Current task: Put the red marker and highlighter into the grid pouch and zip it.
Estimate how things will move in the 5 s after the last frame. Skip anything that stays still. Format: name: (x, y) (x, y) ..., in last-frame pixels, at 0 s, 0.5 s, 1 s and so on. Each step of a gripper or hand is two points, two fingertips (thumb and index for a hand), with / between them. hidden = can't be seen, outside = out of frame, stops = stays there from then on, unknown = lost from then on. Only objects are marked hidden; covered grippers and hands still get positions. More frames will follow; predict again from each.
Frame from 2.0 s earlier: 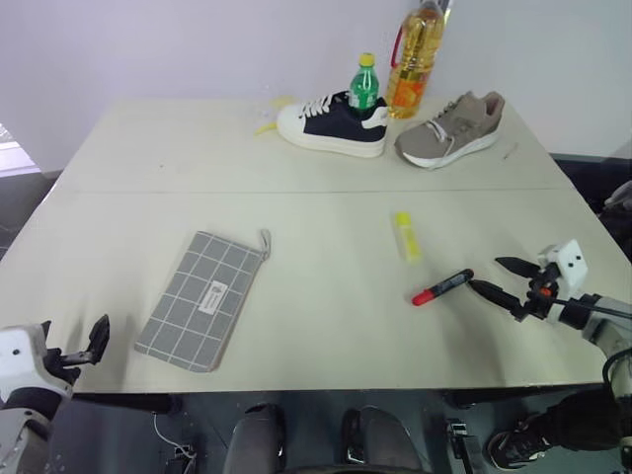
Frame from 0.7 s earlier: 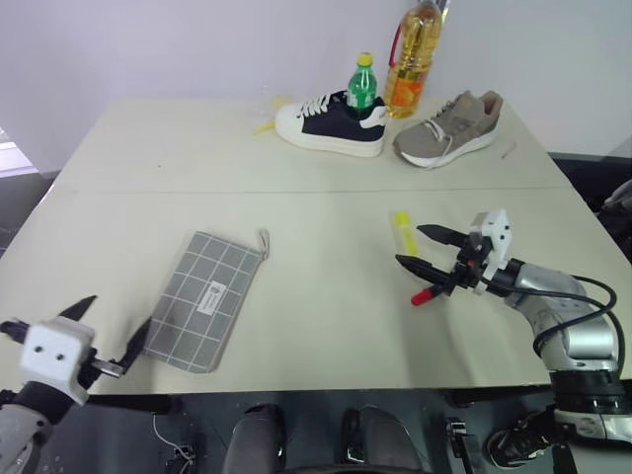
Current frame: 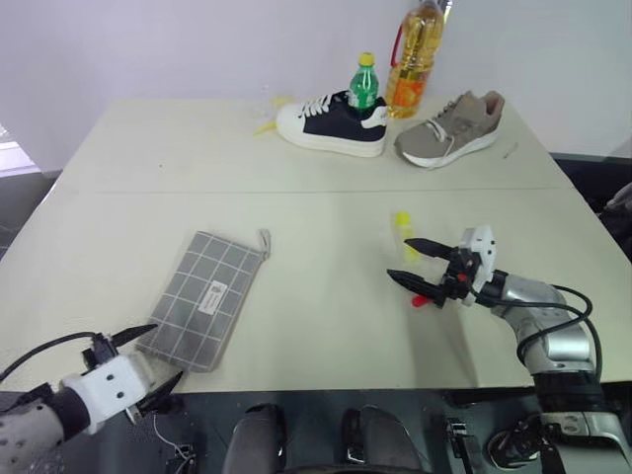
gray grid zipper pouch: (200, 300) (202, 296) (202, 296) (200, 297) (200, 297) (196, 295) (202, 290) (232, 275) (241, 270) (239, 266) (258, 257)
left gripper: (158, 325)/(184, 371) (174, 317)/(196, 365) (173, 319)/(197, 364) (174, 325)/(196, 370) (192, 295)/(200, 345) (196, 313)/(198, 341) (200, 308)/(200, 326) (223, 290)/(222, 305) (230, 284)/(228, 299) (228, 281)/(227, 297) (246, 270)/(246, 284)
right gripper: (404, 241)/(386, 271) (331, 248)/(313, 280) (243, 255)/(237, 274) (242, 256)/(237, 273) (243, 257)/(238, 274) (242, 257)/(237, 274) (260, 245)/(254, 266) (314, 210)/(295, 243) (307, 218)/(291, 244) (295, 224)/(293, 227) (293, 241)/(291, 244)

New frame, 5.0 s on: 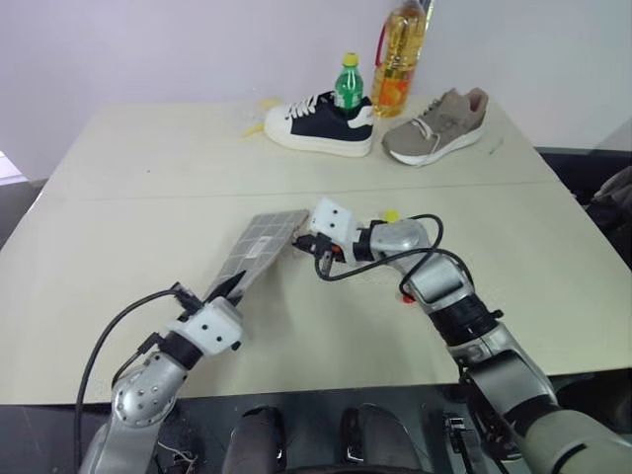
gray grid zipper pouch: (258, 257) (281, 243) (281, 235) (291, 223) (299, 227) (302, 228) (302, 229) (301, 230) (304, 230) (293, 236) (293, 236)
yellow highlighter: (398, 236) (398, 236) (398, 236) (398, 236) (390, 216) (378, 207) (371, 211) (364, 215) (354, 229) (378, 198) (368, 206)
left gripper: (246, 270)/(246, 284) (269, 254)/(272, 266) (271, 248)/(274, 260) (278, 240)/(280, 249) (280, 246)/(284, 253) (280, 249)/(287, 255) (280, 251)/(287, 256) (280, 252)/(287, 257) (285, 255)/(291, 261) (270, 257)/(275, 261) (270, 257)/(275, 261)
right gripper: (293, 241)/(291, 244) (276, 274)/(275, 277) (302, 234)/(297, 276) (400, 208)/(382, 234) (395, 209)/(386, 224) (387, 204)/(380, 219) (380, 207)/(374, 222) (374, 209)/(367, 226) (362, 221)/(358, 239) (389, 194)/(380, 210) (379, 203)/(370, 219)

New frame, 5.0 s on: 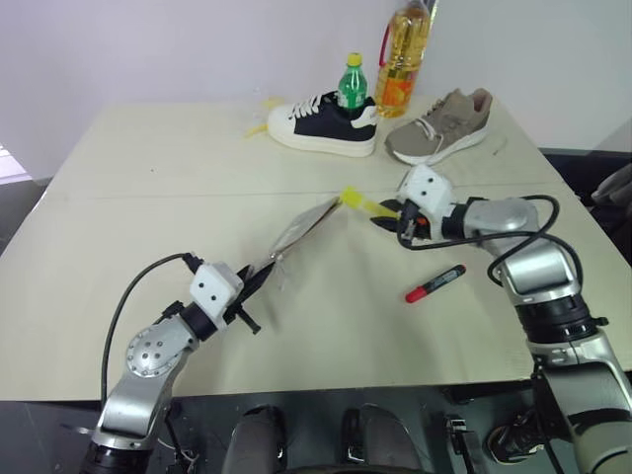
gray grid zipper pouch: (293, 236) (296, 238) (313, 261) (319, 253) (322, 246) (320, 244) (324, 242) (327, 242) (328, 247) (329, 242) (307, 182)
yellow highlighter: (368, 206) (360, 216) (331, 266) (333, 254) (336, 243) (335, 240) (338, 236) (341, 236) hidden (340, 240) (318, 170)
black marker with red cap: (433, 283) (433, 283) (433, 283) (433, 283) (437, 285) (438, 287) (421, 235) (401, 224) (354, 243) (341, 247) (315, 175)
left gripper: (270, 257)/(275, 261) (274, 260)/(279, 264) (281, 271)/(285, 278) (282, 270)/(288, 273) (289, 263)/(294, 266) (290, 263)/(295, 266) (292, 260)/(298, 263) (294, 259)/(300, 262) (298, 263)/(304, 268) (302, 258)/(309, 261) (284, 202)/(290, 205)
right gripper: (379, 203)/(370, 219) (372, 212)/(363, 229) (341, 249)/(343, 269) (337, 204)/(341, 256) (400, 248)/(403, 293) (426, 277)/(426, 296) (407, 230)/(406, 237) (389, 220)/(389, 228) (342, 237)/(344, 247) (331, 214)/(324, 251) (346, 205)/(336, 236)
human hand: outside outside outside outside outside outside outside (595, 171)/(588, 181) (598, 188)/(591, 196) (590, 185)/(582, 193) (576, 178)/(569, 186)

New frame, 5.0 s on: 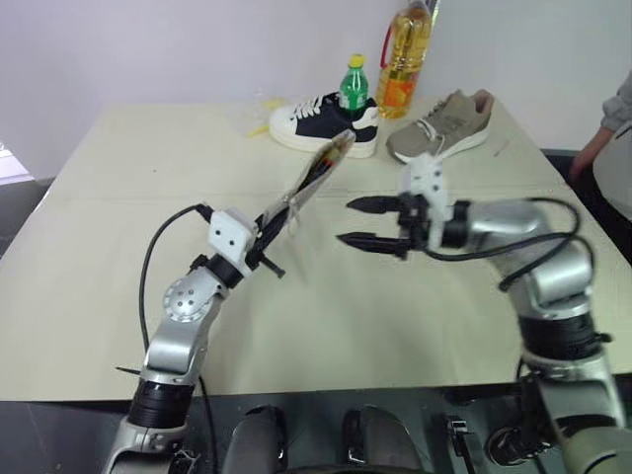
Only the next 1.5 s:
gray grid zipper pouch: (307, 182) (312, 183) (310, 207) (311, 231)
left gripper: (284, 202)/(290, 205) (283, 204)/(289, 207) (283, 222)/(289, 225) (283, 242)/(289, 245)
right gripper: (346, 205)/(336, 236) (297, 206)/(287, 222) (334, 195)/(333, 199) (389, 173)/(388, 177)

